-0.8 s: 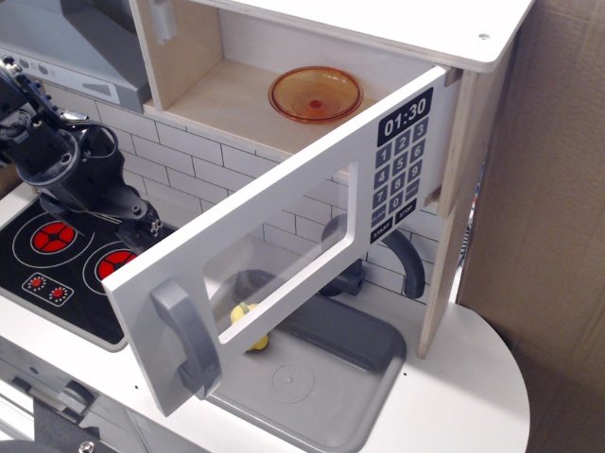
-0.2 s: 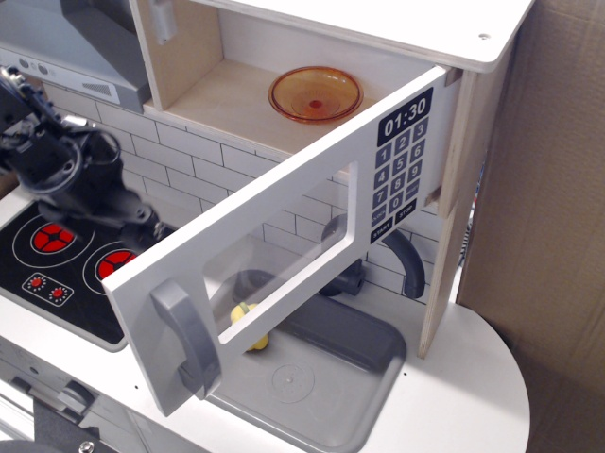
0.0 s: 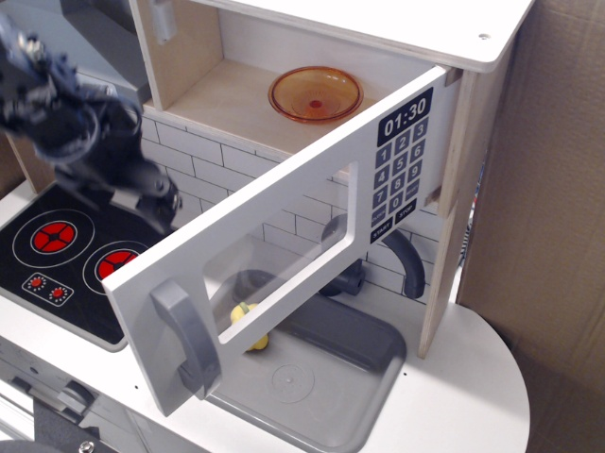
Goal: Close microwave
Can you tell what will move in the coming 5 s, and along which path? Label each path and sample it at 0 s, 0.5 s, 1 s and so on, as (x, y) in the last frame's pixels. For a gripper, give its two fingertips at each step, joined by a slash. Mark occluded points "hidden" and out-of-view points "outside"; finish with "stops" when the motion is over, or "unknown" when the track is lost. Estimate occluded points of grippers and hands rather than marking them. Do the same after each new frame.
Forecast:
white microwave door: (294, 232) (294, 232) (294, 232) (294, 232) (294, 232) (281, 200) (267, 168) (262, 149) (263, 138) (269, 125) (278, 110)
black robot gripper: (97, 209)/(164, 235) (119, 124)/(188, 153) (155, 88)/(226, 120) (214, 124)/(288, 161) (272, 160)/(351, 201) (217, 126)/(293, 167) (162, 93)/(235, 133) (161, 115)/(230, 150) (197, 174)/(261, 201) (212, 180)/(272, 206) (215, 152)/(269, 180)

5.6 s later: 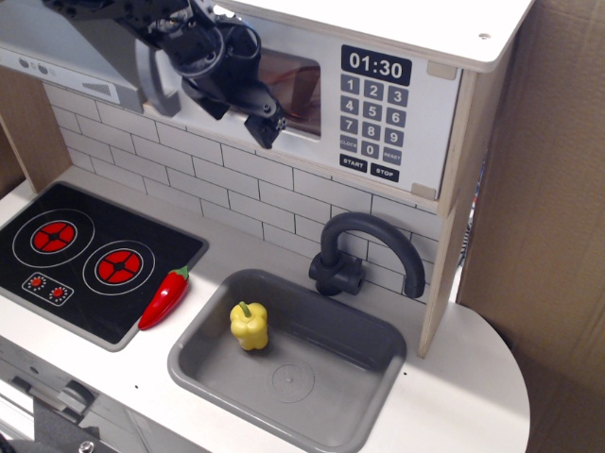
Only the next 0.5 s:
black robot gripper: (217, 119)/(267, 148) (202, 125)/(254, 153)

